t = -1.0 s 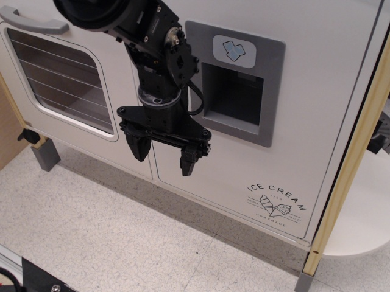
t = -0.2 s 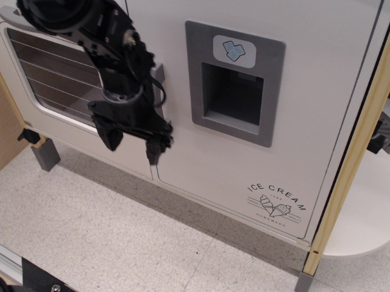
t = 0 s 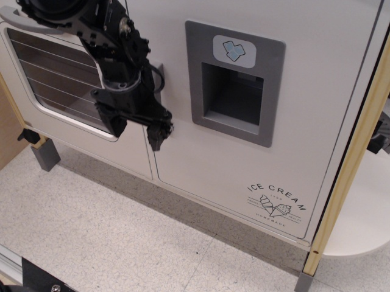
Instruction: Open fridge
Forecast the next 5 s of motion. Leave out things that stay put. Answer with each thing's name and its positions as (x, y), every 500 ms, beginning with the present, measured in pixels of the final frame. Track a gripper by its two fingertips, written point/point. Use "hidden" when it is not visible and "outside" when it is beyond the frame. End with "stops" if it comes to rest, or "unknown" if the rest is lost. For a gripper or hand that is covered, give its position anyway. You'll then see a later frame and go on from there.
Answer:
white toy fridge door: (245, 101) (245, 101) (245, 101) (243, 103) (239, 105) (231, 109) (225, 111) (228, 110) (229, 109) (229, 109) (225, 111)
black robot gripper: (118, 137)/(155, 150) (124, 123)/(160, 135) (134, 111)/(165, 122) (139, 117)/(157, 123) (135, 125)/(148, 130) (102, 151)/(124, 159) (58, 170)/(97, 184) (39, 150)/(83, 142) (50, 129)/(93, 108) (61, 117)/(100, 94) (57, 133)/(98, 110)

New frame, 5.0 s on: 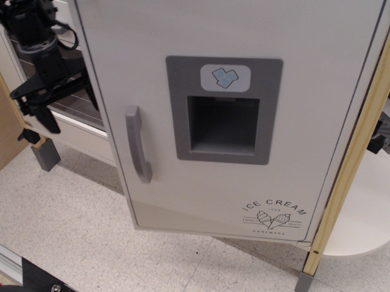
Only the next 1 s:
white toy fridge door: (225, 111) (219, 115) (211, 133)
black robot gripper: (57, 133)/(98, 110) (34, 152)/(83, 139) (40, 183)/(87, 187)

